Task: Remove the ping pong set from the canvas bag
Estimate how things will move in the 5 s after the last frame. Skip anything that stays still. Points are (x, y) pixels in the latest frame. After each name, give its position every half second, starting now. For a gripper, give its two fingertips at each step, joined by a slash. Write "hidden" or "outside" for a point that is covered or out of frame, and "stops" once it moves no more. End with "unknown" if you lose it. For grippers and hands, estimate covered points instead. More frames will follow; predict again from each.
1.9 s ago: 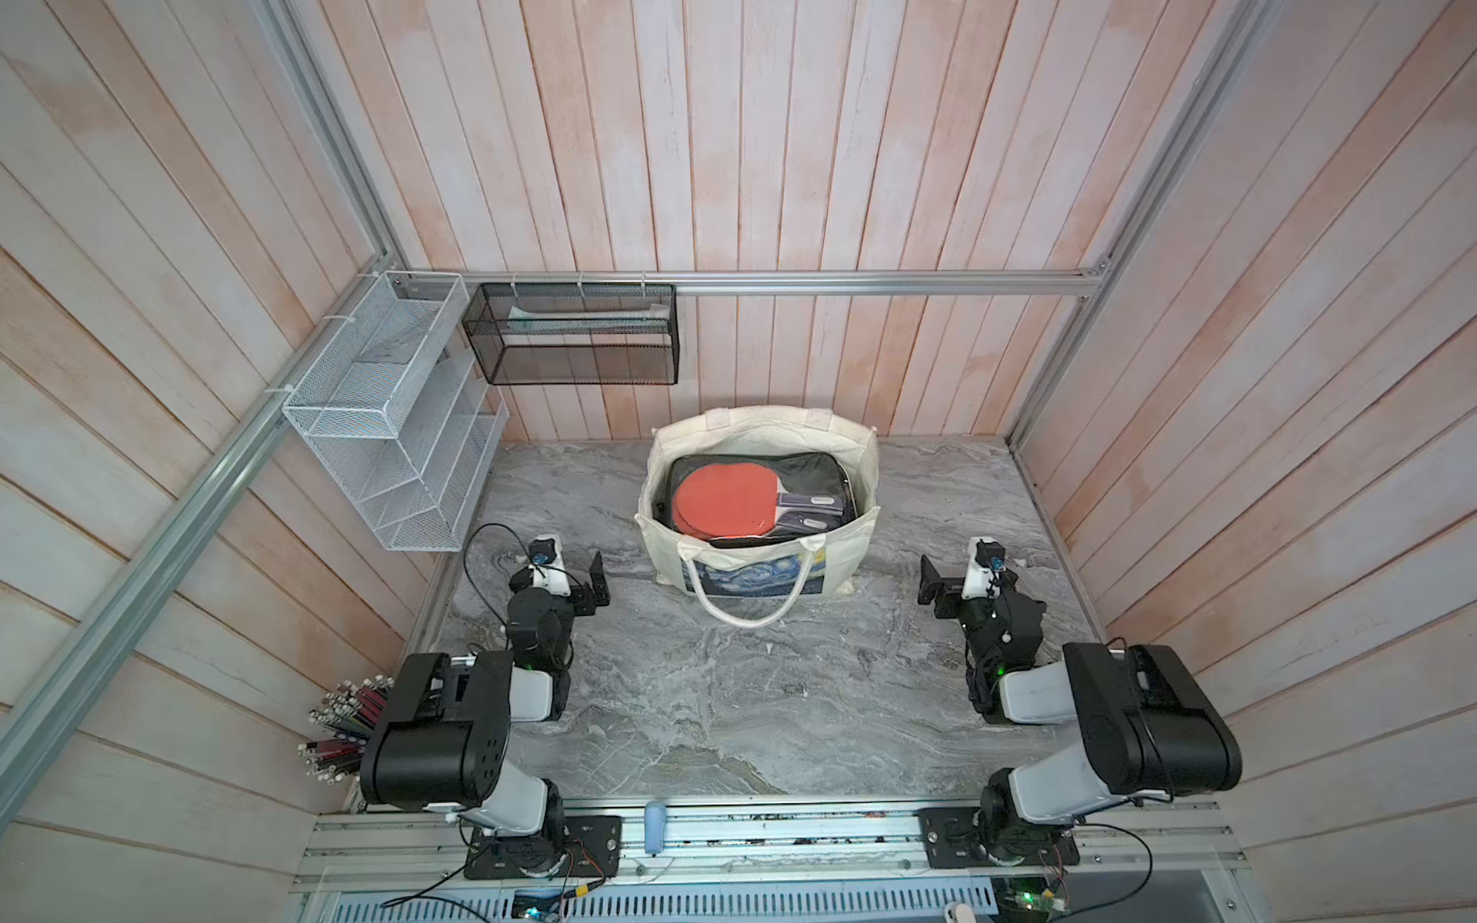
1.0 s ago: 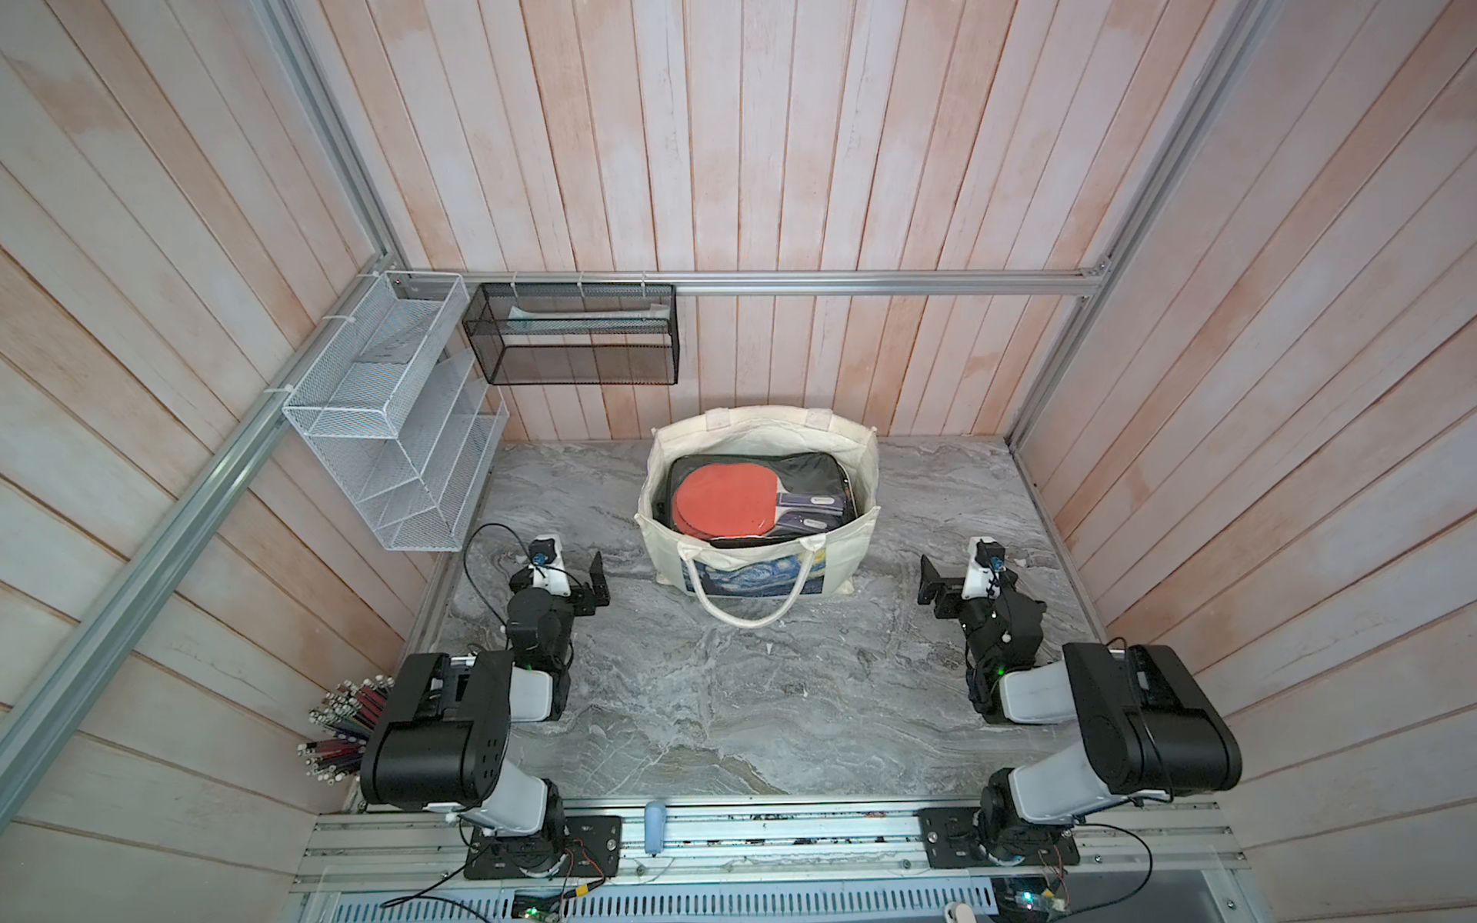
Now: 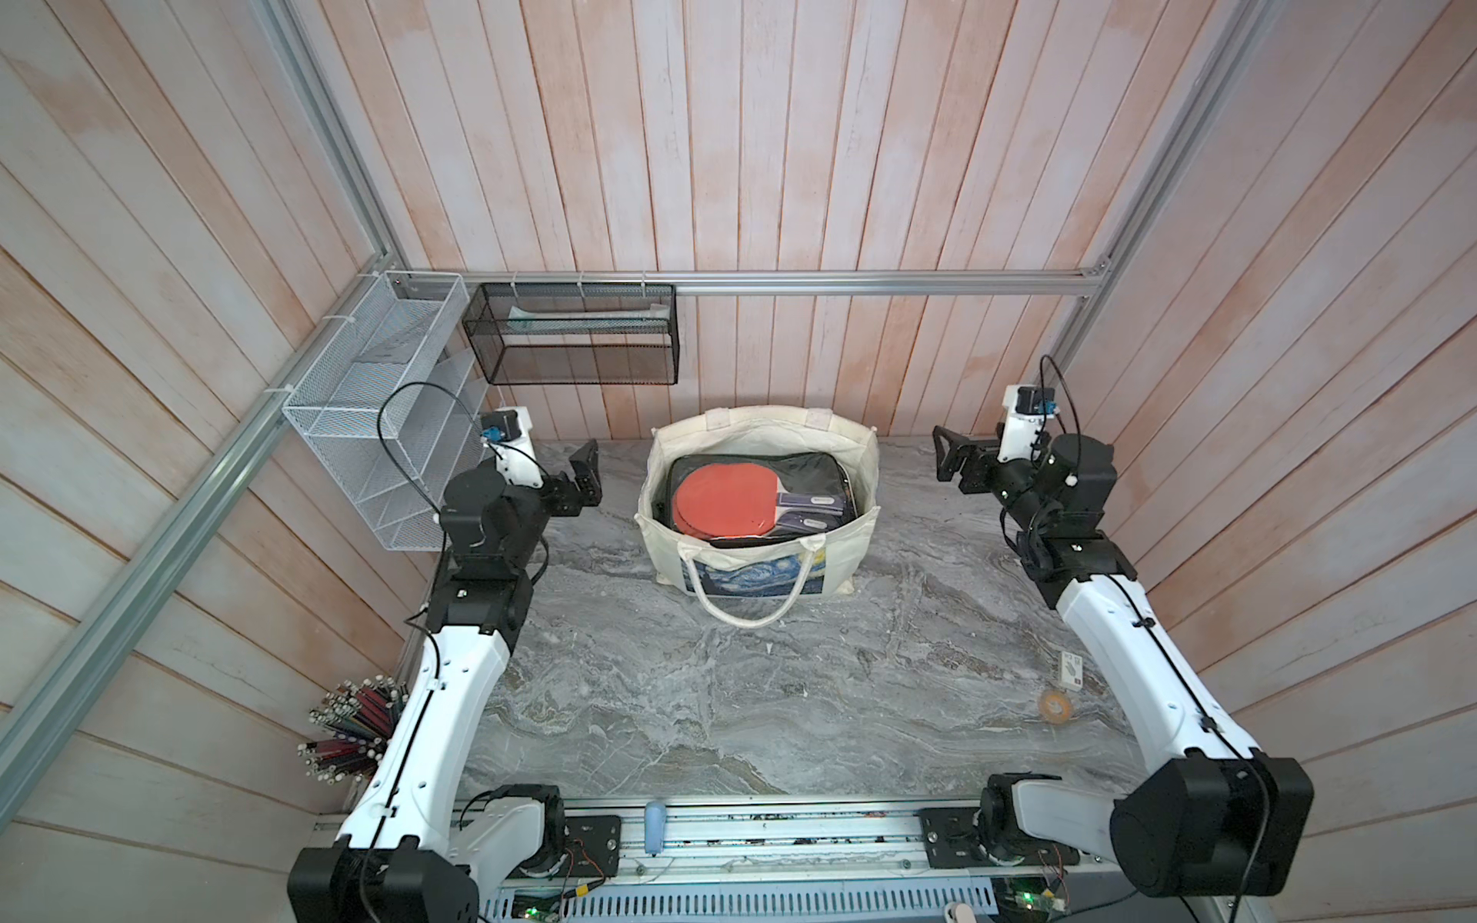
cream canvas tote bag: (757, 508) (757, 508) (758, 508) (761, 507) (765, 505) (785, 526) (789, 553) (791, 557) (792, 558) (792, 569) (788, 583)
clear case with red paddles: (757, 501) (757, 501) (758, 499) (760, 499) (763, 502) (782, 521) (785, 550) (786, 556) (789, 558) (787, 573) (785, 595)
robot's left gripper: (530, 446)/(594, 444) (639, 477)/(691, 482) (664, 489)/(665, 489) (670, 487)/(672, 488) (673, 488)/(675, 488) (690, 502)/(692, 502) (692, 539)/(693, 540) (692, 541)/(693, 542) (694, 542)/(696, 543) (697, 568)/(698, 568) (694, 569)/(696, 569)
robot's right gripper: (938, 429)/(997, 427) (877, 438)/(930, 428) (837, 457)/(889, 437) (852, 455)/(866, 452) (864, 457)/(865, 457) (882, 470)/(883, 470) (893, 501)/(895, 501) (872, 443)/(927, 424) (796, 494)/(824, 457) (764, 554)/(781, 524) (765, 584)/(777, 552)

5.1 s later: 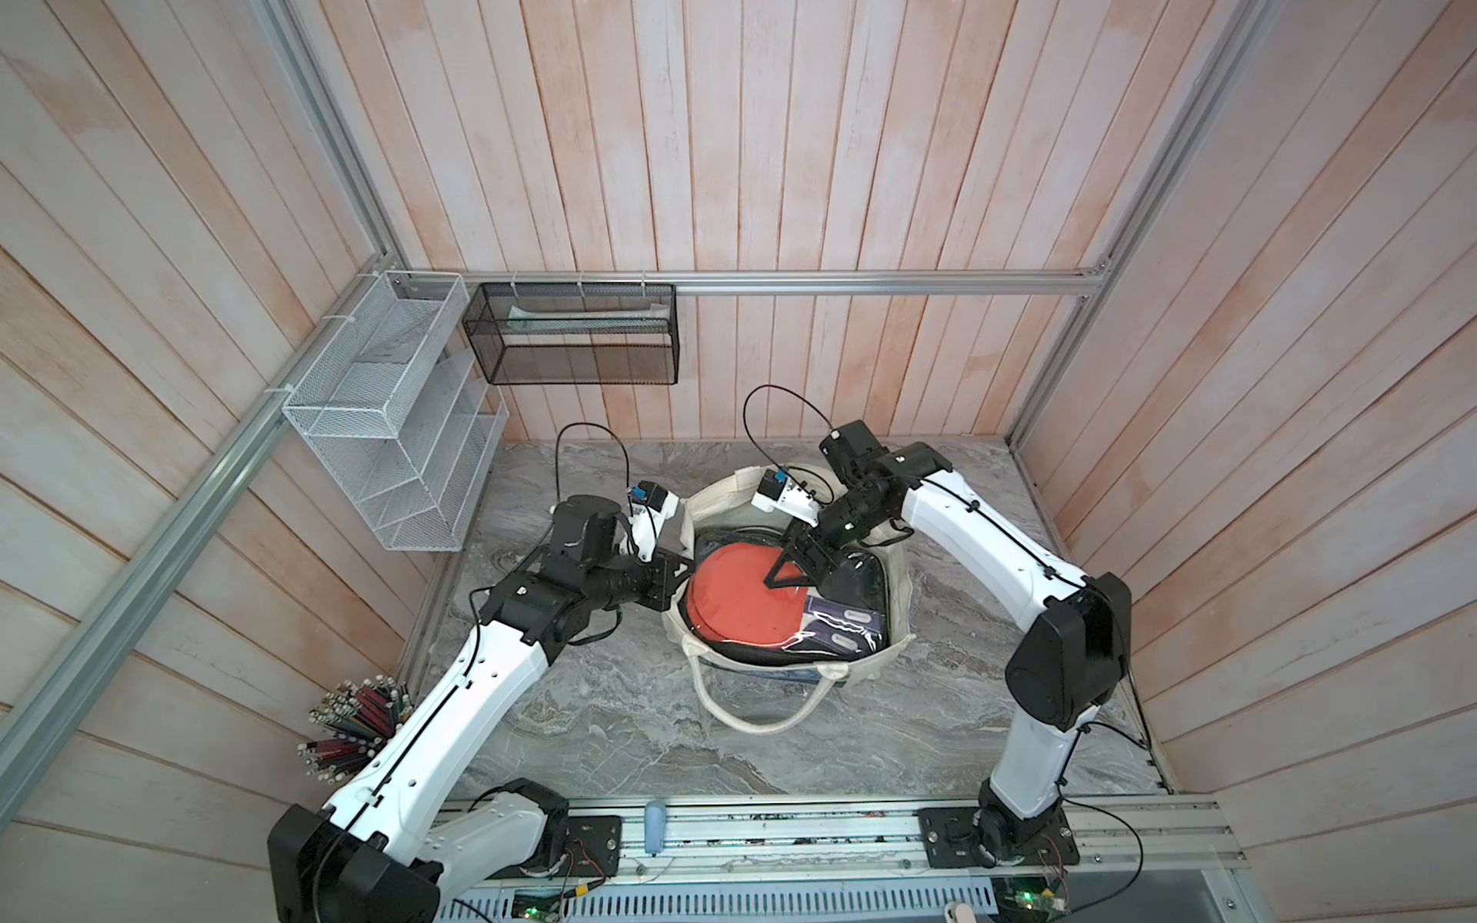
cream canvas tote bag: (787, 586) (773, 605) (757, 614) (762, 593) (773, 561) stops
clear case with red paddles: (785, 600) (768, 625) (750, 641) (755, 602) (808, 491) (922, 389) (1037, 388) (1001, 477) (988, 490) (974, 491) (951, 501)
robot's left gripper: (693, 566)/(694, 567) (687, 548)/(689, 548) (688, 546)/(690, 546) (684, 518)/(686, 518) (679, 495)/(681, 495) stops
robot's right gripper: (767, 585)/(777, 554) (760, 593)/(763, 575) (756, 602)/(757, 601) (766, 558)/(767, 557) (838, 462)/(840, 459) (954, 369)/(957, 367) (1070, 385)/(1074, 386) (1034, 462)/(1037, 465) (1018, 472)/(1020, 475) (1004, 469)/(1006, 472) (978, 481)/(981, 483)

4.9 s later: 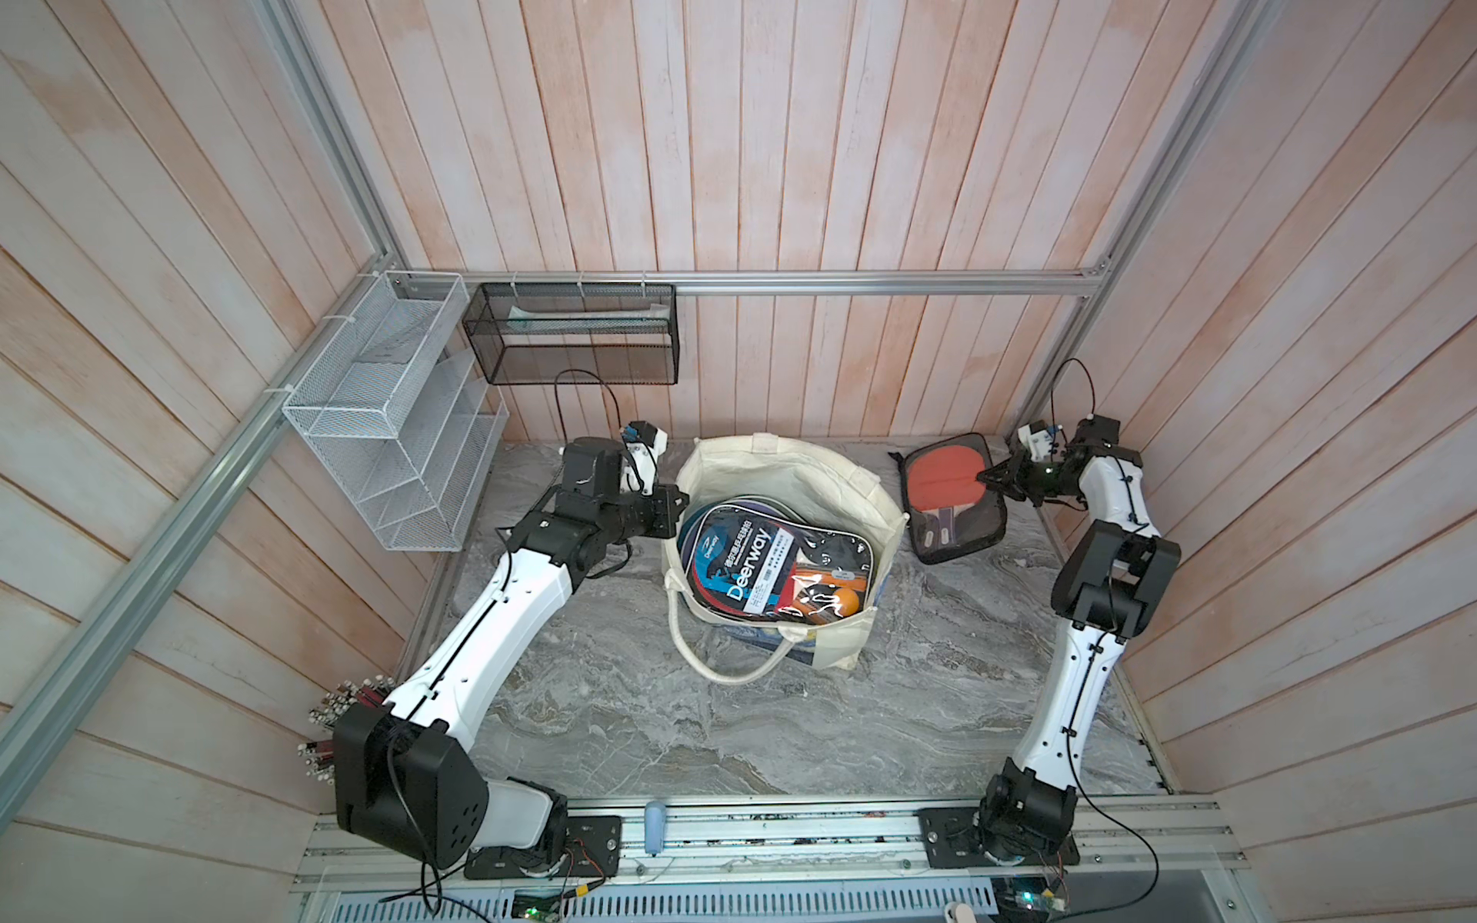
Deerway ping pong set: (778, 568) (778, 570) (778, 570) (778, 570) (774, 576) (773, 577) (773, 579) (773, 584) (769, 597) (768, 599) (776, 575)
robot's right gripper: (978, 480)/(980, 482) (989, 493)/(1001, 499) (988, 457)/(1035, 472) (909, 436)/(962, 420) (752, 538)/(776, 499) (742, 552)/(760, 516) (744, 570)/(758, 538) (748, 569)/(758, 542) (751, 564)/(754, 557) (755, 562)/(757, 555) (768, 540)/(771, 534)

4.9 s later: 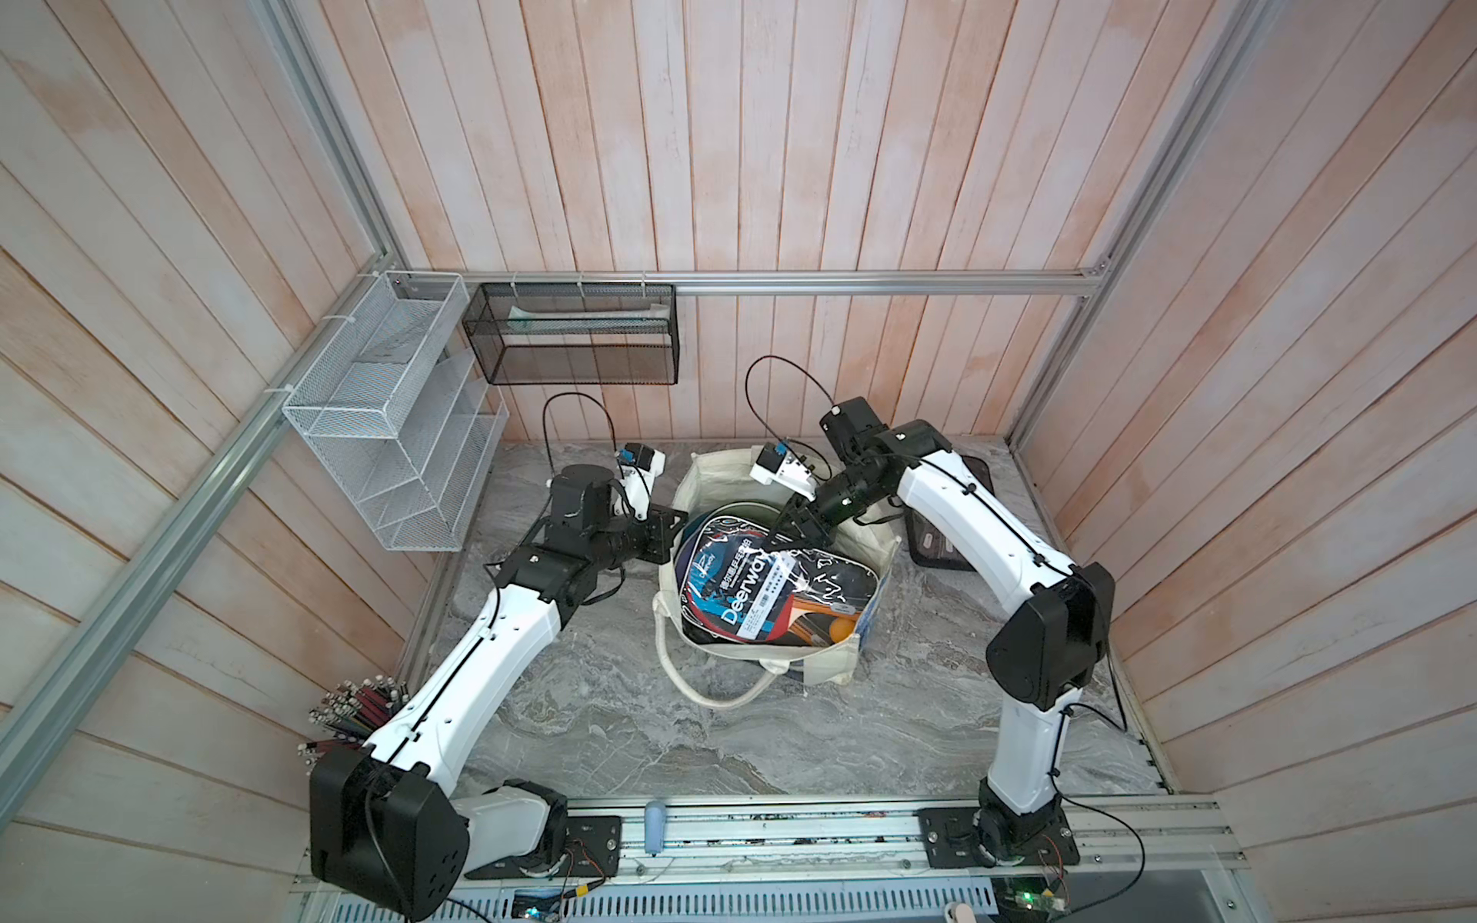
cream canvas tote bag: (771, 568) (773, 565) (776, 563) (778, 561) (778, 559) (778, 558) (775, 561) (728, 556) (699, 554) stops
Deerway ping pong set: (773, 584) (786, 541) (801, 495) (829, 430) (907, 370) (972, 388) (949, 459) (910, 471) (871, 490) (857, 509) (859, 515)
purple paddle case: hidden hidden (768, 574) (768, 572) (770, 571) (771, 570) (768, 570) (721, 567) (694, 565) stops
robot's left gripper: (686, 517)/(687, 517) (687, 514)/(688, 515) (688, 513)/(689, 513) (689, 513)/(690, 513) (693, 509)/(695, 509) (694, 508)/(695, 509) (666, 502)/(667, 502) (601, 494)/(602, 494) (604, 503)/(606, 503) (620, 503)/(622, 503) (623, 502)/(625, 502)
robot's right gripper: (766, 546)/(768, 540) (780, 495)/(784, 487) (789, 463)/(793, 454) (840, 398)/(847, 389) (916, 335)/(926, 327) (1000, 350)/(1014, 346) (972, 417)/(982, 417) (946, 432)/(953, 433) (883, 451)/(888, 454) (874, 450)/(874, 451) (871, 413)/(893, 419)

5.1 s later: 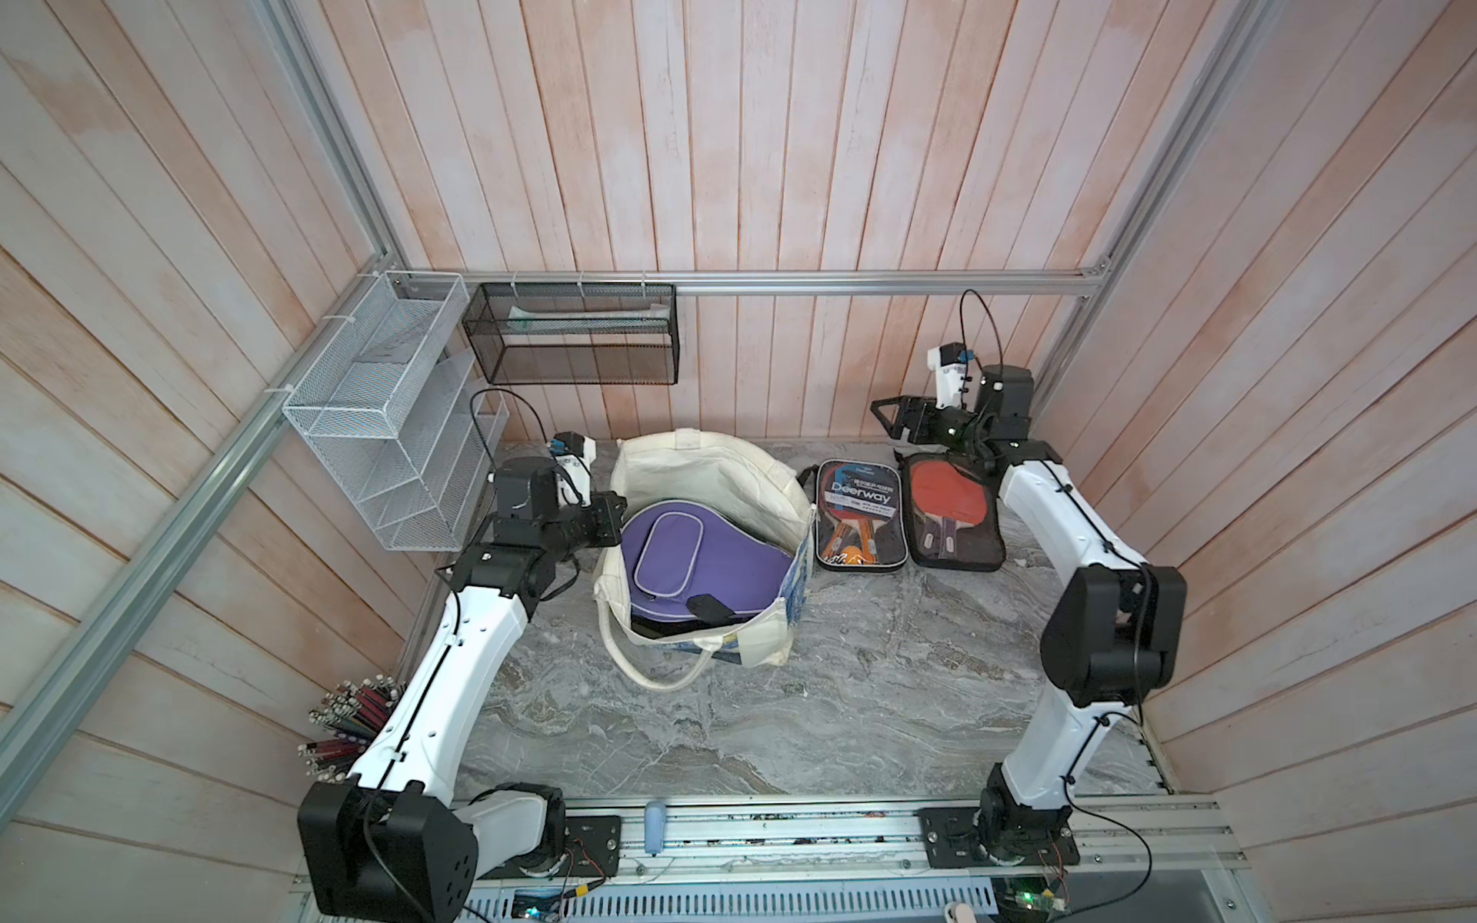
purple paddle case: (699, 563) (702, 570) (702, 575) (702, 577) (706, 591) (706, 600) (710, 574) (717, 517) (738, 442) (764, 365) (928, 378)
robot's right gripper: (872, 405)/(905, 407) (739, 463)/(763, 415) (687, 532)/(706, 493) (686, 556)/(705, 521) (688, 569)/(697, 537) (700, 553)/(700, 551) (698, 547)/(698, 545) (709, 471)/(709, 469) (747, 413)/(748, 411) (824, 329)/(826, 327) (992, 355)/(996, 354)

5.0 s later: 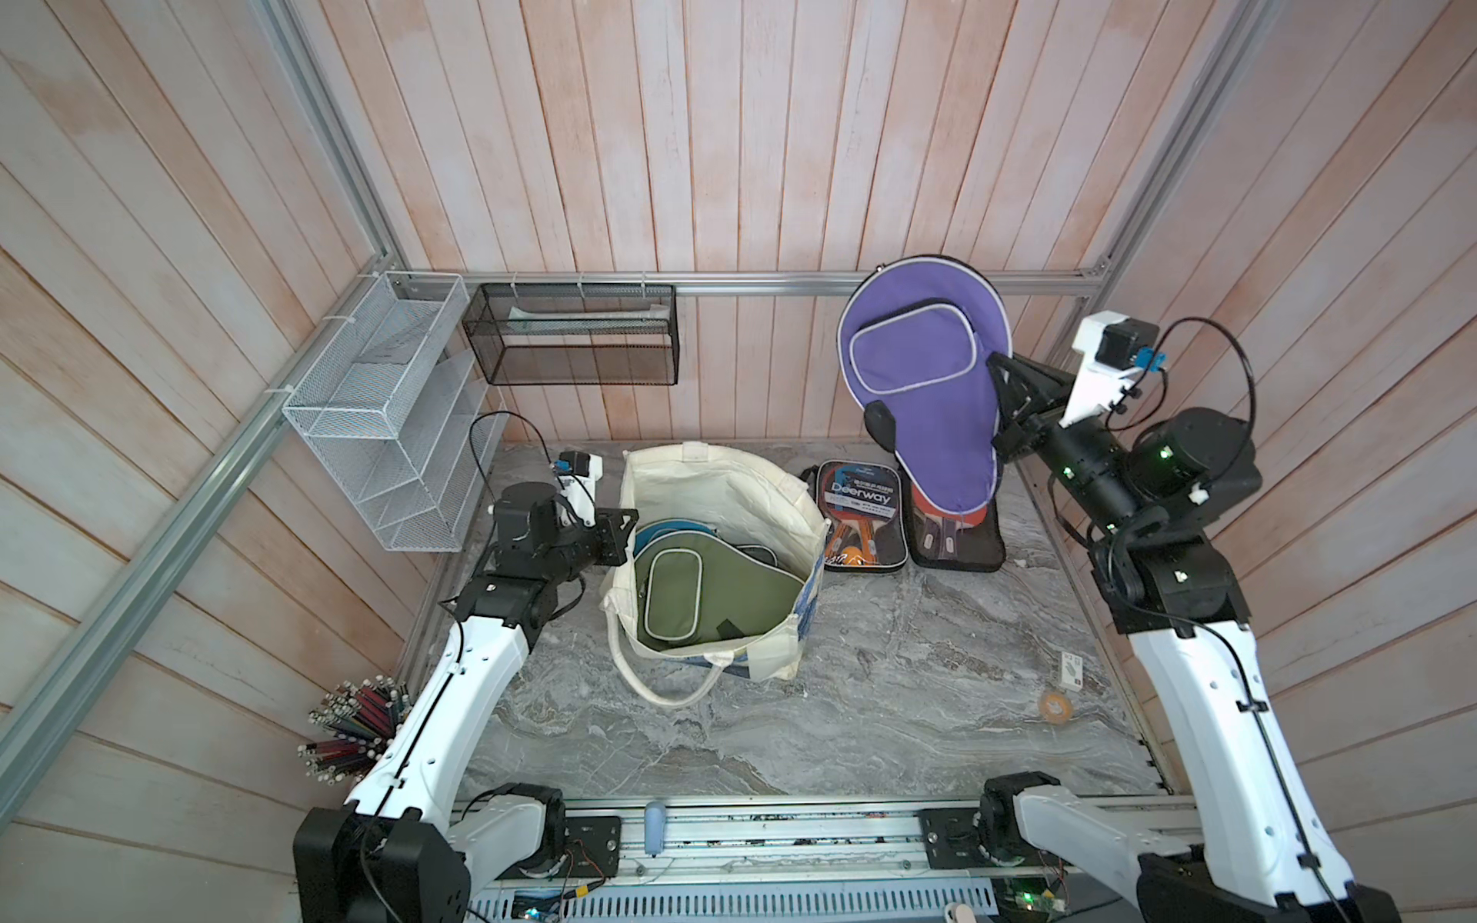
purple paddle case: (928, 378) (946, 545) (948, 638) (959, 641) stops
robot's right gripper: (992, 355)/(996, 354) (994, 511)/(997, 511) (992, 603)/(995, 605) (1011, 617)/(1014, 618) (1023, 622)/(1026, 623) (1021, 624)/(1024, 625) (1013, 593)/(1047, 610) (957, 503)/(1018, 517) (834, 427)/(887, 407) (679, 567)/(702, 520) (687, 590)/(713, 548)

